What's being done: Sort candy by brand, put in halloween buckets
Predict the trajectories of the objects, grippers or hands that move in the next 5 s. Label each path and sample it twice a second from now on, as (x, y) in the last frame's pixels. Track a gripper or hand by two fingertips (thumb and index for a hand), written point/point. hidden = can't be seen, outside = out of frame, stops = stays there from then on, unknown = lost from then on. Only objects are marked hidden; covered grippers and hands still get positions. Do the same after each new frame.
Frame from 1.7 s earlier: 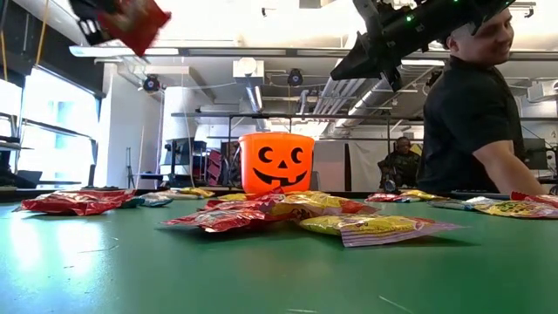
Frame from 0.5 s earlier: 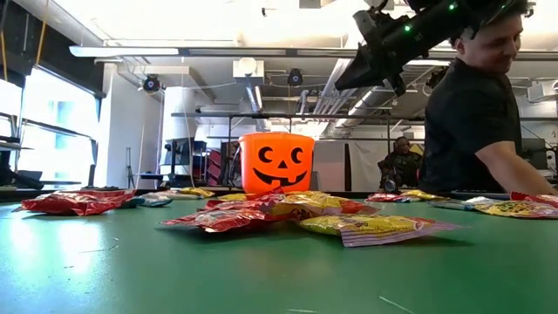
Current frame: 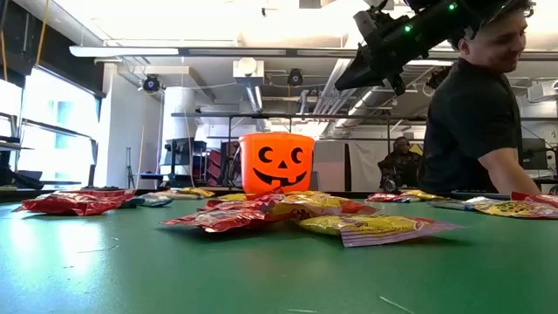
red Skittles packet: (237, 206) (237, 206) (237, 206) (237, 206) (237, 206) (237, 206) (242, 206) (225, 123) hidden hidden hidden
robot's left gripper: outside outside outside (173, 65)/(172, 63) (222, 162)/(215, 154) (225, 207)/(214, 207) (216, 209)/(215, 209) (195, 123)/(195, 123) outside outside outside
robot's right gripper: (335, 87)/(336, 87) (335, 87)/(336, 87) (335, 86)/(335, 87) (333, 84)/(334, 86) (329, 74)/(333, 86) (330, 77)/(334, 88) (330, 77)/(335, 88) (330, 78)/(336, 89) (330, 79)/(335, 90) (330, 79)/(335, 90) (333, 85)/(338, 95)

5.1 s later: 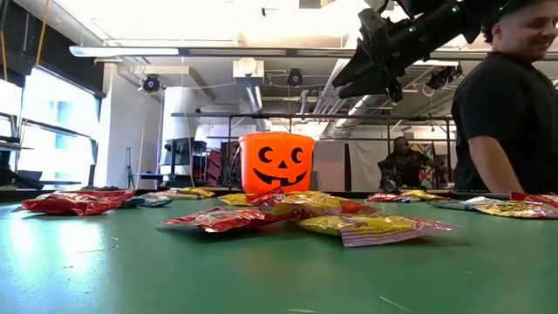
red Skittles packet: (537, 201) (537, 201) (537, 201) (537, 201) (537, 201) (538, 201) (542, 201) (476, 150) (409, 99) (343, 48) (324, 28)
yellow candy packet: (518, 209) (518, 209) (518, 209) (518, 209) (518, 209) (518, 209) (516, 209) (509, 210) (501, 210) (493, 211) (493, 211)
robot's left gripper: outside outside outside outside outside outside outside outside (254, 8)/outside (276, 16)/outside (282, 4)/outside
robot's right gripper: (333, 85)/(338, 95) (335, 88)/(340, 99) (429, 121)/(433, 129) (527, 156)/(528, 160) (520, 185)/(522, 184) (520, 201)/(520, 201) (524, 201)/(524, 201) (463, 127)/(463, 127) (385, 65)/(385, 65) (358, 38)/(358, 38) (336, 19)/(336, 19)

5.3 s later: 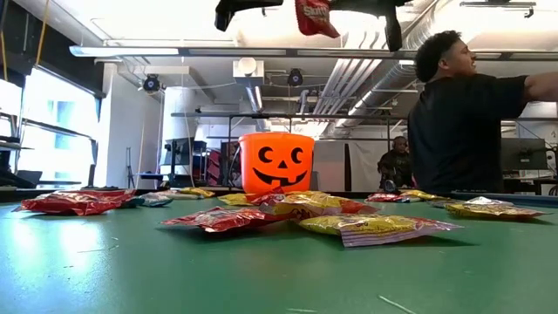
red Skittles packet: (315, 17) (313, 5) (315, 3) (317, 2) hidden hidden hidden hidden hidden hidden hidden
hand on the left: outside outside outside outside outside outside outside outside (410, 130)/(414, 130) (357, 82)/(357, 74) (320, 94)/(320, 88)
robot's left gripper: (283, 1)/outside (282, 3)/outside outside outside outside outside outside outside outside outside outside
robot's right gripper: (329, 6)/(329, 6) outside outside outside outside/(330, 10) (329, 11)/(334, 34) (334, 29)/(339, 44) (335, 31)/(340, 46) (336, 37)/(342, 51) (336, 31)/(341, 53) (346, 143)/(343, 153)

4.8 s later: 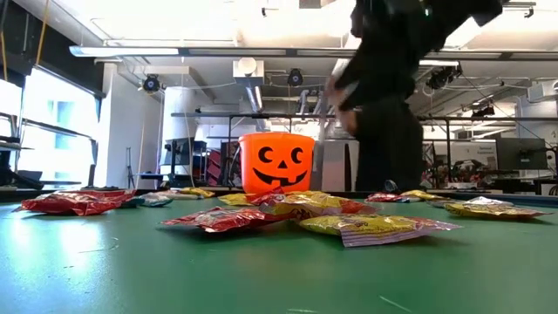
red Skittles packet: (342, 207) (342, 207) (327, 204) (277, 148) (227, 60) (206, 11) hidden hidden hidden hidden hidden
yellow candy packet: (304, 204) (304, 204) (323, 205) (337, 206) stops
hand on the left: (330, 87)/(330, 79) (312, 104)/(312, 98) outside outside outside (419, 156)/(423, 157) (425, 150)/(428, 151) (433, 140)/(437, 141) (441, 131)/(446, 132) (446, 124)/(453, 124) (452, 118)/(459, 119)
robot's right gripper: (337, 94)/(341, 114) (344, 197)/(336, 193) (328, 216)/(328, 212) (288, 153)/(288, 153) (248, 46)/(248, 46) outside outside outside (250, 6)/(257, 22) (252, 25)/(259, 40) (251, 23)/(259, 39)

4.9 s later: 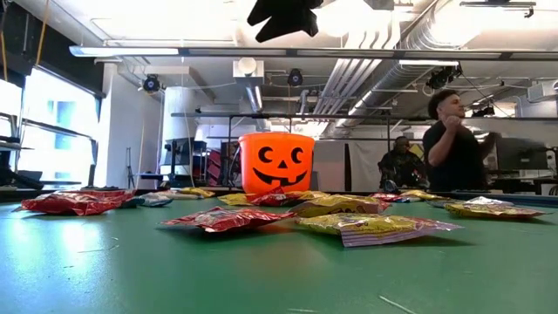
red Skittles packet: (385, 198) (385, 198) (385, 198) (385, 198) (385, 198) (385, 198) (385, 198) (385, 198) (385, 198) (381, 193) (364, 165)
hand on the left: (453, 119)/(460, 120) (447, 116)/(452, 119) (452, 113)/(459, 116) (453, 114)/(459, 117) (480, 115)/(487, 118) (526, 125)/(531, 127) (555, 137)/(556, 138) outside outside outside outside
robot's left gripper: outside outside outside outside outside (190, 24)/(191, 21) (208, 38)/(209, 36) (214, 61)/(214, 59) (227, 26)/(227, 26) (219, 23)/(219, 23) (221, 28)/(221, 28)
robot's right gripper: (251, 24)/(259, 39) (251, 23)/(259, 39) (261, 36)/(266, 44) (296, 88)/(296, 88) (378, 84)/(378, 84) (400, 103)/(400, 103) (400, 115)/(401, 115) (394, 119)/(407, 124) (371, 148)/(382, 152) (382, 199)/(391, 196) (380, 187)/(381, 187)

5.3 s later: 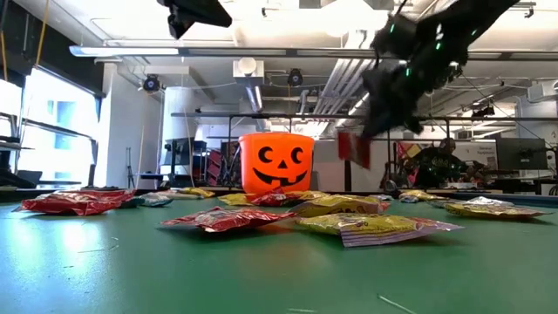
red Skittles packet: (354, 149) (306, 30) (306, 1) hidden hidden hidden hidden hidden hidden hidden hidden
robot's left gripper: (231, 25)/(231, 24) outside outside outside outside outside outside outside outside outside outside
robot's right gripper: (359, 138)/(359, 138) (326, 16)/(326, 17) outside outside outside (324, 23)/(324, 42) (324, 41)/(325, 57) (325, 46)/(327, 61) (325, 47)/(327, 62) (327, 55)/(330, 70) (324, 67)/(327, 79)

